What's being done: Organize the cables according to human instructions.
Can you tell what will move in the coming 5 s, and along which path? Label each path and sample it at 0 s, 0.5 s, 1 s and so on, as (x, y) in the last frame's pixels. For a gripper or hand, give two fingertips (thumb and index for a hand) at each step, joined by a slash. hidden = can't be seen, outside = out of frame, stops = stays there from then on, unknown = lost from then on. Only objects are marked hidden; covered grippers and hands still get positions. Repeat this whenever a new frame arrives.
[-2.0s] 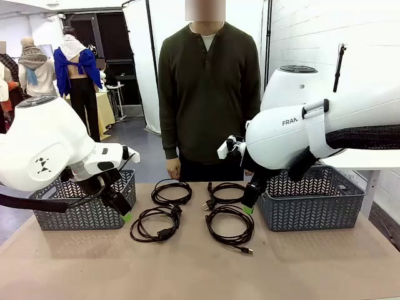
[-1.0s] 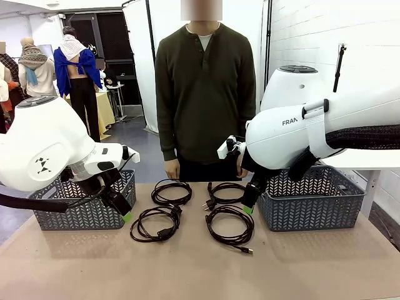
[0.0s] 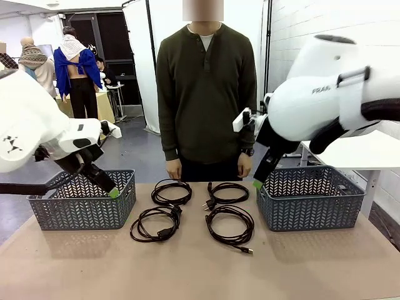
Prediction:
hand on the left: (179, 177)/(176, 179) (181, 177)/(177, 179) (181, 177)/(178, 179) (181, 177)/(178, 179) (184, 177)/(181, 180) (191, 176)/(189, 180) (195, 174)/(194, 178) (192, 173)/(190, 177) (184, 173)/(183, 177) (174, 173)/(173, 177) (177, 173)/(177, 177)
hand on the right: (239, 174)/(240, 178) (241, 174)/(241, 178) (241, 174)/(241, 178) (242, 173)/(242, 177) (258, 169)/(261, 172) (281, 164)/(291, 165) stops
robot's left gripper: (117, 197)/(99, 184) (104, 195)/(92, 178) (95, 194)/(85, 179) stops
robot's right gripper: (269, 169)/(256, 187) (275, 153)/(262, 170) (277, 154)/(264, 171) (277, 154)/(264, 171) (277, 154)/(264, 171) (277, 154)/(264, 171) (277, 154)/(264, 171) (277, 154)/(264, 171) (274, 156)/(261, 173) (256, 171)/(236, 184) (246, 182)/(222, 191)

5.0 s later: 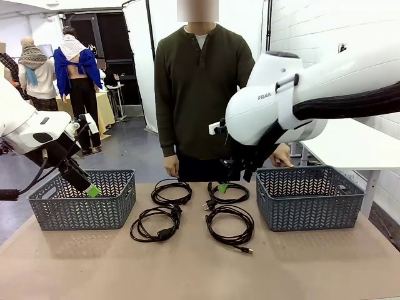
robot's right gripper: (246, 182)/(222, 191) (241, 188)/(217, 196) (241, 187)/(217, 195) (238, 193)/(214, 201) (233, 201)/(209, 210) (232, 208)/(209, 218) (231, 216)/(207, 225) (231, 218)/(207, 226) (231, 218)/(207, 226) (232, 224)/(208, 232) (233, 224)/(209, 233)

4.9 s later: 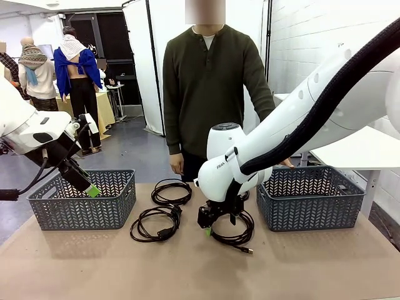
coiled black USB cable: (230, 227) (230, 227) (230, 227) (230, 227) (230, 227) (230, 226) (228, 224) (231, 208) (242, 189) (250, 178) (250, 178)
hand on the right: (278, 164)/(294, 167) (278, 164)/(294, 167) (278, 164)/(294, 167) (278, 164)/(294, 167) (277, 164)/(294, 167) (277, 164)/(294, 167) (277, 164)/(294, 167) (264, 164)/(275, 167) (255, 164)/(260, 168) (252, 165)/(255, 169) (251, 164)/(253, 168)
robot's right gripper: (232, 224)/(209, 233) (232, 225)/(209, 234) (233, 225)/(209, 234) (232, 227)/(209, 236) (227, 229)/(210, 236) (216, 233)/(212, 235) (211, 233)/(208, 234) (213, 220)/(210, 222) (238, 199)/(236, 202) (252, 189)/(251, 191) (250, 190)/(249, 192)

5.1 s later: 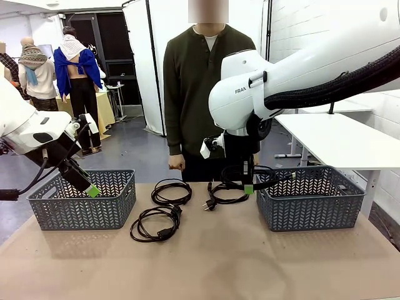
coiled black USB cable: (250, 178) (252, 176) (276, 161) (293, 161) (301, 162) (304, 165) (304, 175) (302, 207) stops
hand on the right: (251, 164)/(253, 168) (246, 166)/(248, 169) (244, 167)/(245, 171) stops
robot's right gripper: (250, 190)/(249, 192) (251, 188)/(251, 190) (275, 171)/(275, 173) (297, 170)/(297, 171) (306, 171)/(307, 173) (311, 178)/(311, 179) (309, 175)/(309, 177) (306, 171)/(309, 178) (305, 162)/(310, 174) stops

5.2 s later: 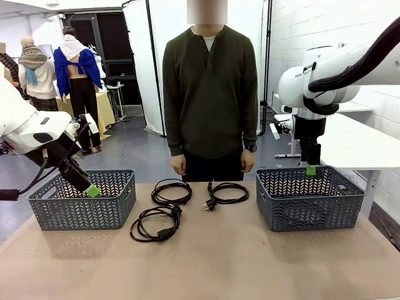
hand on the left: (184, 172)/(183, 175) (183, 171)/(183, 174) (183, 171)/(183, 174) (182, 171)/(182, 174) (182, 171)/(182, 174) (184, 171)/(184, 175) (189, 171)/(188, 174) (193, 171)/(192, 174) (191, 171)/(191, 175) (184, 171)/(183, 175) (179, 171)/(178, 175)
hand on the right: (242, 168)/(242, 171) (242, 168)/(242, 171) (242, 168)/(242, 171) (241, 168)/(241, 172) (242, 169)/(242, 172) (265, 165)/(270, 168) (283, 164)/(293, 166) (284, 164)/(296, 167) (284, 164)/(296, 167) (282, 164)/(296, 167) (280, 164)/(296, 167)
robot's right gripper: (305, 162)/(310, 174) (294, 160)/(297, 173) (271, 171)/(267, 185) (260, 182)/(252, 198) (261, 182)/(253, 198) (260, 182)/(252, 198) (260, 182)/(252, 198) (260, 182)/(252, 198) (260, 182)/(252, 198) (260, 182)/(252, 197) (246, 172)/(232, 183)

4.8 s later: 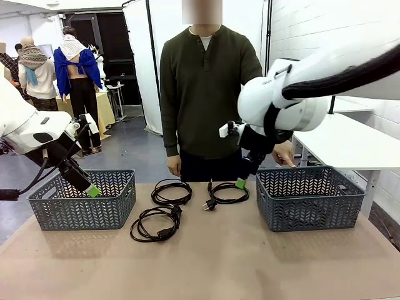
robot's right gripper: (253, 175)/(241, 188) (238, 169)/(221, 178) (230, 165)/(211, 172) (229, 164)/(210, 171) (229, 164)/(210, 171) (228, 169)/(208, 174) (227, 178)/(206, 183) (229, 184)/(208, 188) (229, 185)/(208, 189) (229, 185)/(208, 189) (228, 188)/(207, 191)

